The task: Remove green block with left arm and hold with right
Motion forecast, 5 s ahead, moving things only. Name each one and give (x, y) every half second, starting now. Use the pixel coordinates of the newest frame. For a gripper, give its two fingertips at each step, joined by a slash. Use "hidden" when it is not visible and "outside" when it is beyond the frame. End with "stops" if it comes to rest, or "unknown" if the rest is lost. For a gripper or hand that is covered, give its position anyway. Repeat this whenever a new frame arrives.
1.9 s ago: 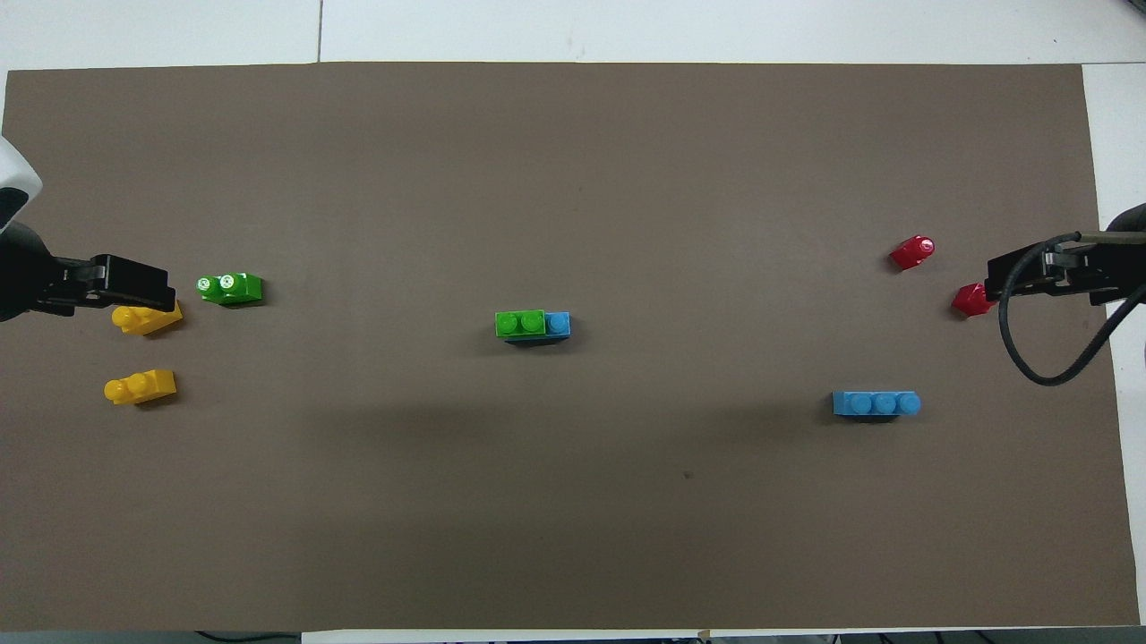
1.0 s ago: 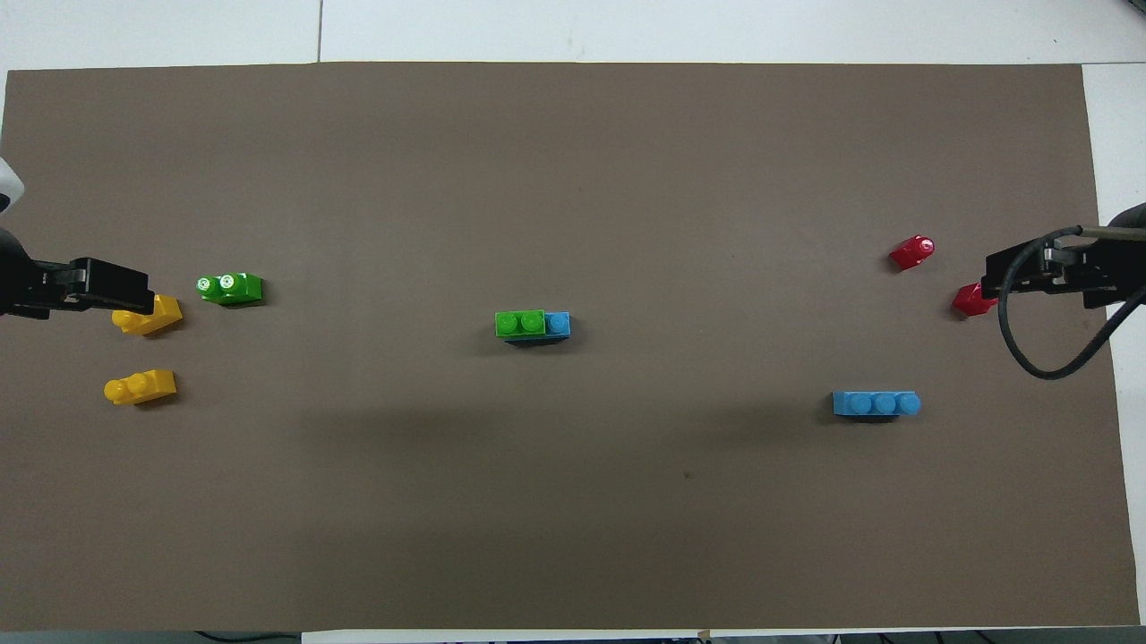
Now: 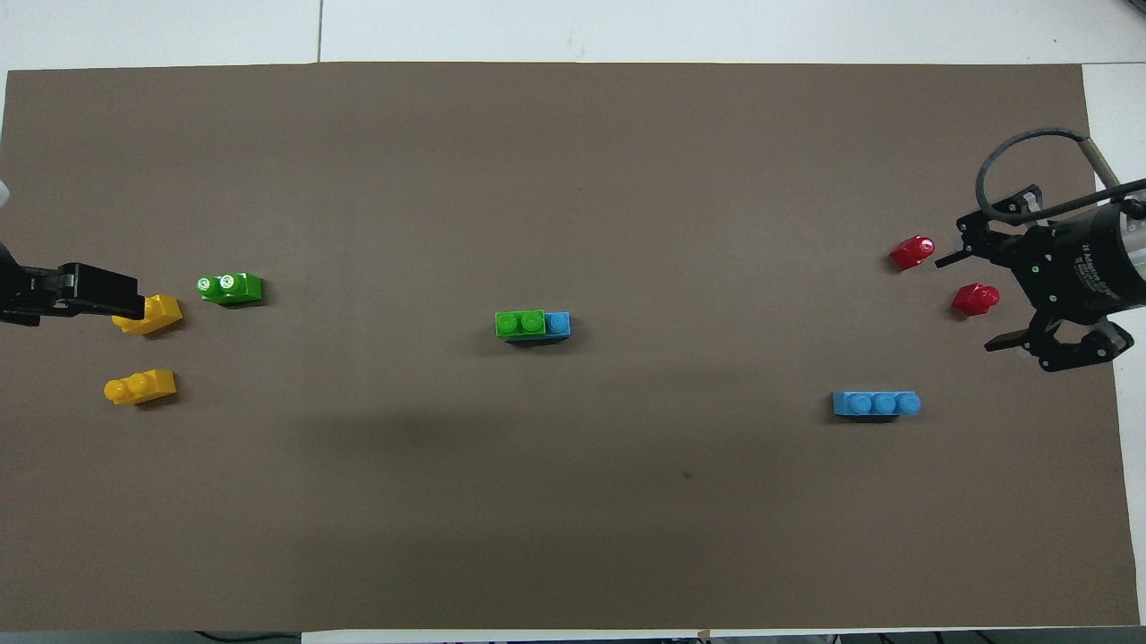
robot's left gripper: (132, 305)/(32, 314) (181, 299)/(87, 333) (225, 284)/(145, 339) (244, 284)/(169, 344) (250, 280)/(188, 352) (280, 281)/(240, 366) (312, 290)/(279, 378) (367, 328)/(349, 416) (406, 342)/(405, 426) (443, 308)/(454, 382) (473, 288)/(488, 357)
robot's right gripper: (955, 351)/(920, 272) (888, 367)/(862, 291) (815, 347)/(792, 275) (742, 335)/(725, 267) (679, 337)/(667, 272) (632, 347)/(624, 284) (603, 354)/(598, 292) (582, 357)/(578, 297) (576, 351)/(574, 292) (567, 356)/(563, 298) (552, 350)/(549, 293)

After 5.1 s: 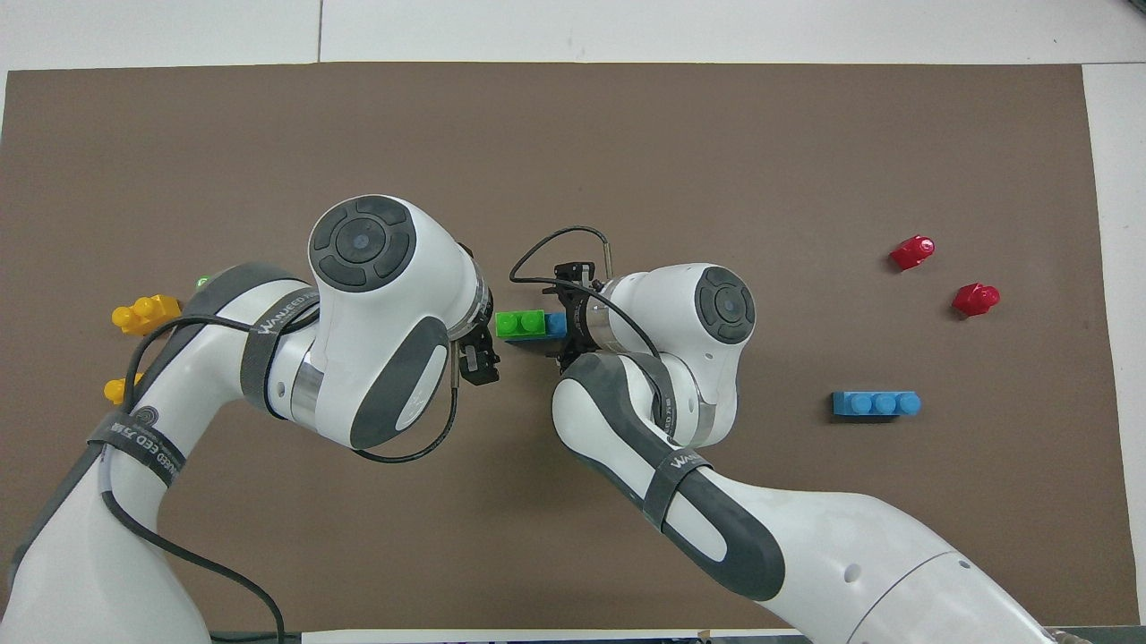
green block: (521, 324) (521, 324) (524, 320) (525, 318) (525, 318) (525, 317) (517, 313) (420, 354) (284, 404) (214, 417) (194, 394)
long blue block: (534, 327) (534, 327) (536, 322) (537, 320) (537, 320) (537, 320) (537, 320) (547, 291) (660, 255) (796, 258) (816, 283)
robot's left gripper: (475, 285)/(490, 354) (499, 290)/(511, 354) (499, 287)/(512, 352) (509, 290)/(523, 353) (515, 297)/(529, 352) (519, 303)/(526, 328) (500, 303)/(505, 329) (415, 338)/(405, 367) (277, 390)/(253, 412) (226, 402)/(198, 413) (190, 378)/(161, 382)
robot's right gripper: (553, 349)/(550, 292) (559, 343)/(557, 293) (558, 329)/(557, 307) (558, 328)/(558, 306) (558, 328)/(558, 306) (559, 328)/(558, 305) (559, 328)/(558, 305) (562, 307)/(561, 284) (682, 260)/(680, 236) (827, 270)/(822, 246) (837, 298)/(833, 275)

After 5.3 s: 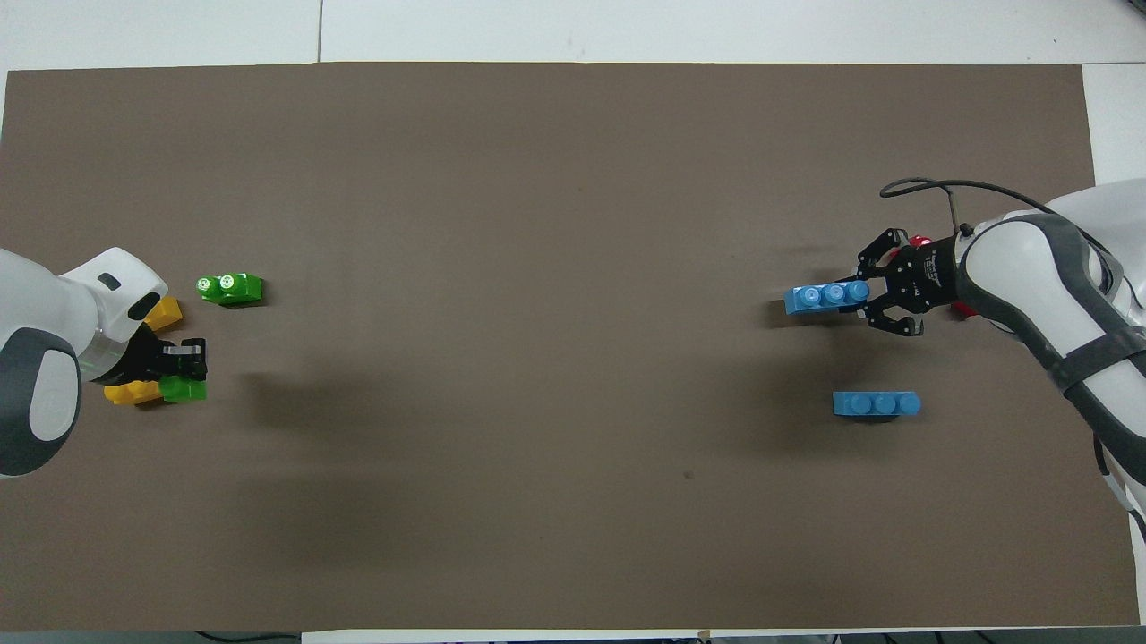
green block: (183, 381) (192, 392) (204, 388) (213, 387) stops
robot's left gripper: (196, 370)/(168, 373) (198, 385)/(172, 389) (216, 374)/(191, 380) (222, 378)/(198, 384) (229, 384)/(206, 389) (238, 382)/(197, 391) (239, 370)/(175, 384) (208, 352)/(138, 367) (202, 341)/(127, 355) (129, 350)/(40, 366) (123, 340)/(31, 354)
robot's right gripper: (843, 307)/(840, 284) (850, 318)/(846, 296) (849, 317)/(845, 295) (848, 318)/(844, 293) (865, 314)/(857, 254) (898, 293)/(888, 220) (940, 256)/(903, 183) (1015, 256)/(940, 214) (1079, 270)/(986, 258) (1112, 279)/(1010, 275) (1132, 270)/(1027, 265)

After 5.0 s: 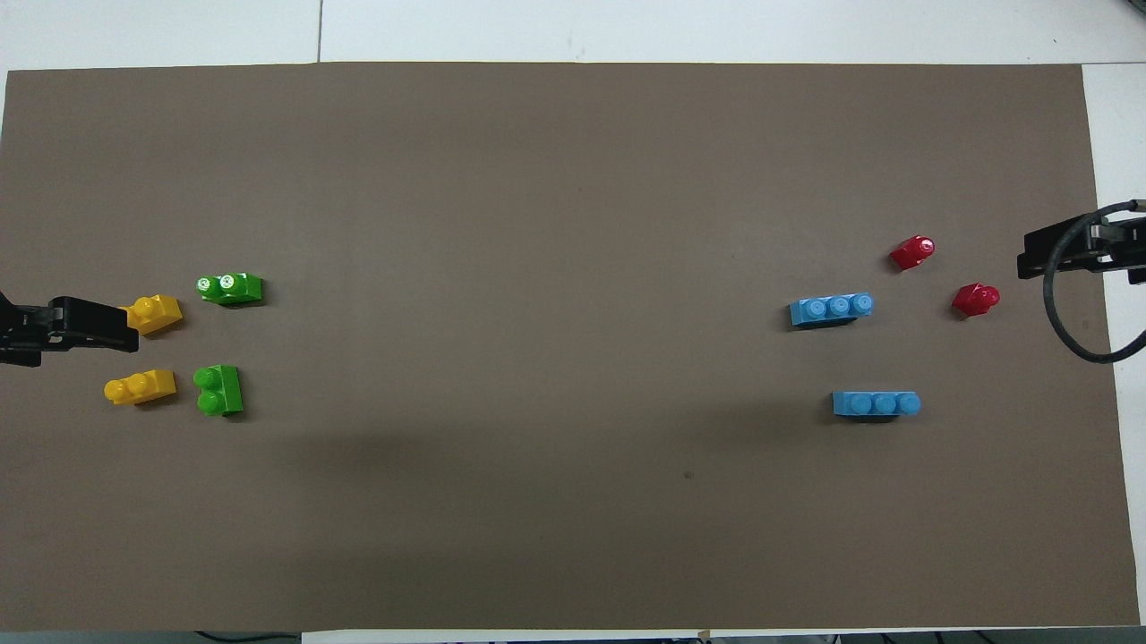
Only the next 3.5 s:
robot's left gripper: (123, 340)/(31, 354) (153, 316)/(63, 327) (160, 321)/(70, 331) (155, 303)/(60, 308) (186, 301)/(91, 301) (174, 295)/(79, 297) (172, 285)/(77, 287) (171, 281)/(75, 284)

